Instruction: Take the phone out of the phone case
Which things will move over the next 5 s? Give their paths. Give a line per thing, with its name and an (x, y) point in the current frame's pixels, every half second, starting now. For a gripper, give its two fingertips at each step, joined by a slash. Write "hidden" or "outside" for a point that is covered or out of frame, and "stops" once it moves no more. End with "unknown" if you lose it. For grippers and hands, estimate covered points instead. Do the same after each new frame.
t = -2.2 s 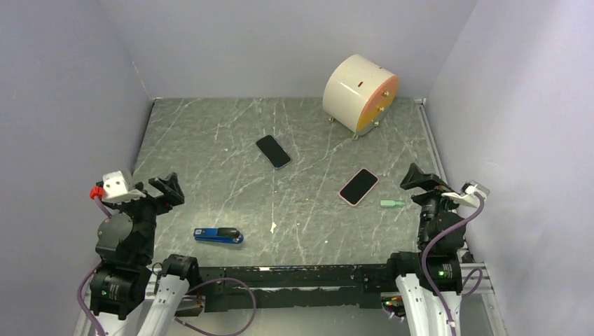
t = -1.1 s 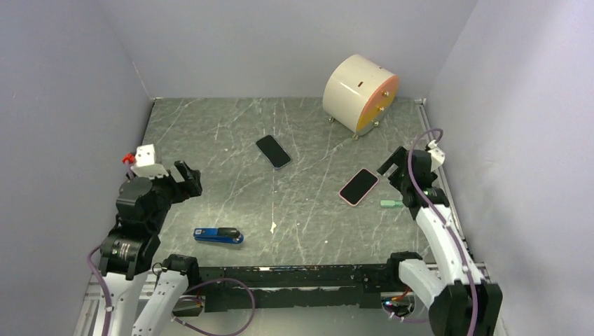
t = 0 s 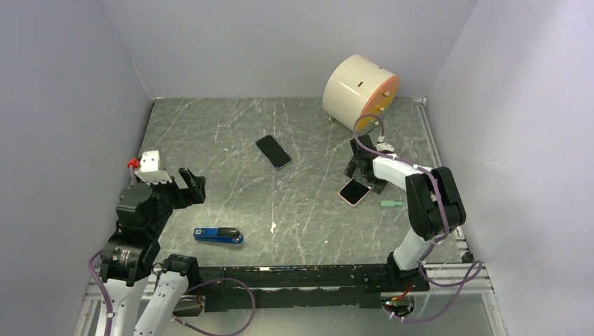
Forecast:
black phone (originally pink-cased): (358, 187) (354, 187) (333, 189) (307, 186) (289, 191) (285, 189) (282, 182) (272, 163) (262, 144) (265, 144) (272, 145)
pink phone case: (358, 187) (354, 187) (333, 189) (307, 186) (289, 191) (285, 189) (282, 182) (272, 163) (262, 144) (265, 144) (272, 145)
robot's left gripper: (174, 180)/(203, 177) (185, 179)/(212, 177) (220, 177)/(240, 174) (244, 178)/(260, 174) (258, 177)/(272, 173) (268, 181)/(277, 178) (276, 174)/(277, 173) (260, 151)/(262, 150) (250, 139)/(251, 138) (252, 138)/(253, 138) (261, 138)/(261, 138)
robot's right gripper: (353, 177)/(375, 189) (347, 179)/(365, 186) (323, 182)/(342, 185) (296, 178)/(313, 178) (279, 190)/(294, 180) (273, 191)/(286, 178) (269, 184)/(283, 170) (276, 157)/(298, 141) (292, 156)/(309, 142) (283, 169)/(293, 153) (283, 169)/(288, 156)

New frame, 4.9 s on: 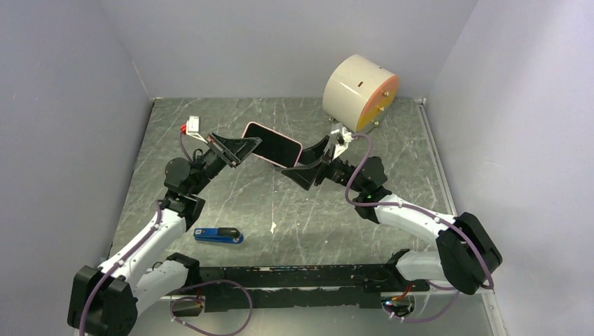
black phone (originally pink-cased): (272, 145) (274, 146) (273, 147) (271, 144) (266, 150) (261, 159) (259, 166) (259, 171) (258, 174) (258, 177) (255, 180)
pink phone case: (272, 145) (274, 146) (273, 147) (271, 144) (266, 150) (261, 159) (259, 166) (259, 171) (258, 174) (258, 177) (255, 180)
robot's left gripper: (260, 138)/(260, 138) (260, 138)/(260, 138) (262, 138)/(262, 138) (261, 135)/(261, 135) (260, 144)/(261, 145) (257, 147)/(258, 148) (257, 156)/(258, 158) (256, 162)/(257, 163) (257, 164)/(258, 165) (260, 167)/(260, 169) (256, 171)/(256, 173)
robot's right gripper: (282, 169)/(288, 155) (285, 167)/(286, 162) (283, 173)/(284, 167) (281, 171)/(282, 164) (284, 176)/(288, 157) (286, 188)/(287, 169) (277, 193)/(275, 178) (275, 194)/(273, 184) (274, 196)/(272, 191) (274, 194)/(273, 193) (276, 198)/(272, 187)

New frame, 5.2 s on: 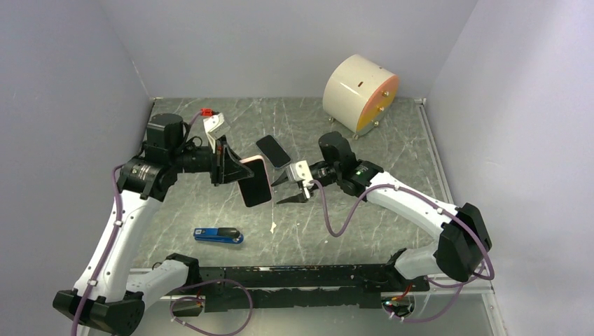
black phone (originally pink-cased): (253, 181) (253, 182) (253, 183) (254, 184) (254, 185) (253, 182) (246, 174) (243, 165) (244, 158) (246, 154) (248, 151)
pink phone case: (253, 181) (253, 182) (253, 183) (254, 184) (254, 185) (253, 182) (246, 174) (243, 165) (244, 158) (246, 154) (248, 151)
robot's left gripper: (253, 170)/(254, 172) (253, 172)/(253, 175) (253, 173)/(254, 175) (255, 175)/(256, 177) (256, 171)/(257, 173) (254, 171)/(255, 173) (242, 162)/(244, 163) (230, 152)/(231, 152) (232, 145)/(233, 145) (234, 144)/(235, 144) (236, 142)/(237, 141)
robot's right gripper: (277, 202)/(272, 186) (272, 206)/(266, 191) (267, 202)/(264, 196) (268, 204)/(266, 199) (267, 200)/(266, 198) (271, 196)/(269, 185) (278, 178)/(284, 159) (272, 168)/(279, 158) (268, 168)/(272, 163) stops

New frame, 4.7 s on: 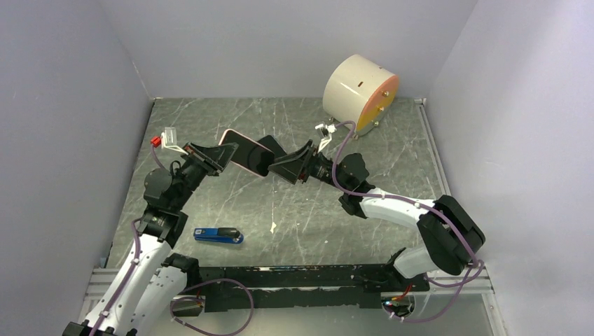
black phone (originally pink-cased): (247, 153) (249, 149) (250, 147) (250, 149) (252, 154) (257, 150) (259, 151) (262, 143) (266, 136) stops
pink phone case: (247, 153) (249, 149) (250, 147) (250, 149) (252, 154) (257, 150) (259, 151) (262, 143) (266, 136) stops
robot's left gripper: (235, 143)/(236, 143) (238, 140)/(238, 140) (239, 138)/(239, 137) (239, 141)/(239, 141) (240, 147)/(241, 146) (245, 142)/(246, 142) (250, 140)/(251, 141) (246, 148)/(253, 151) (255, 154)/(261, 158) (267, 155)/(272, 160) (270, 154)/(274, 157)
robot's right gripper: (268, 167)/(272, 161) (269, 163)/(273, 157) (270, 161)/(274, 155) (270, 162)/(273, 156) (269, 166)/(272, 160) (271, 160)/(272, 157) (269, 158)/(270, 158) (271, 154)/(271, 154) (275, 144)/(275, 143) stops

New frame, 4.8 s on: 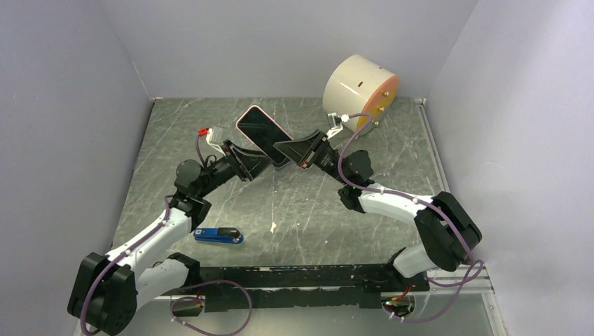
black phone (originally pink-cased): (265, 135) (265, 135) (266, 134) (267, 135) (269, 142) (277, 149) (285, 156) (291, 159) stops
pink phone case: (265, 135) (265, 135) (266, 134) (266, 134) (258, 128) (240, 140) (223, 152) (215, 162) stops
robot's left gripper: (270, 154)/(274, 157) (270, 153)/(275, 156) (273, 149)/(274, 150) (271, 150)/(272, 150) (254, 137)/(255, 136) (238, 133)/(240, 133) (221, 161)/(222, 160) (222, 178)/(222, 176) (226, 171)/(226, 168) (229, 170)/(230, 155) (233, 174)/(235, 154)
robot's right gripper: (274, 144)/(274, 144) (274, 144)/(274, 144) (274, 143)/(274, 142) (274, 146)/(275, 146) (275, 158)/(275, 158) (278, 166)/(278, 165) (295, 166)/(295, 165) (299, 168)/(300, 168) stops

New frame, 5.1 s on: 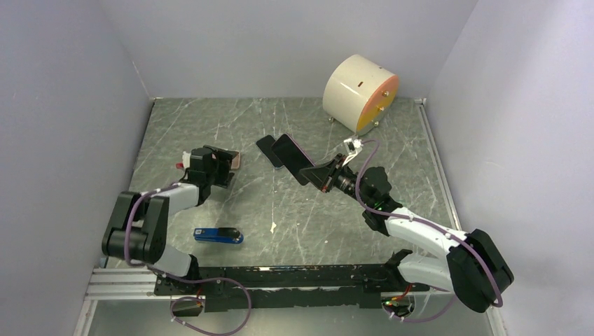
black phone (originally pink-cased): (293, 159) (290, 157) (283, 159) (277, 160) (272, 162) (262, 165) (244, 174) (227, 183) (216, 185) stops
robot's left gripper: (232, 173)/(237, 153) (235, 160)/(244, 149) (256, 154)/(260, 154) (266, 158)/(269, 159) (270, 157)/(270, 157) (258, 161)/(258, 161) (228, 170)/(228, 170) (214, 184)/(214, 183) (211, 185)/(211, 185) (211, 182)/(211, 179) (211, 194)/(212, 181)
robot's right gripper: (301, 169)/(302, 168) (299, 166)/(300, 166) (289, 170)/(290, 170) (285, 169)/(285, 168) (281, 170)/(281, 169) (282, 169)/(289, 165) (314, 163)/(329, 159) (335, 164)/(355, 163) stops

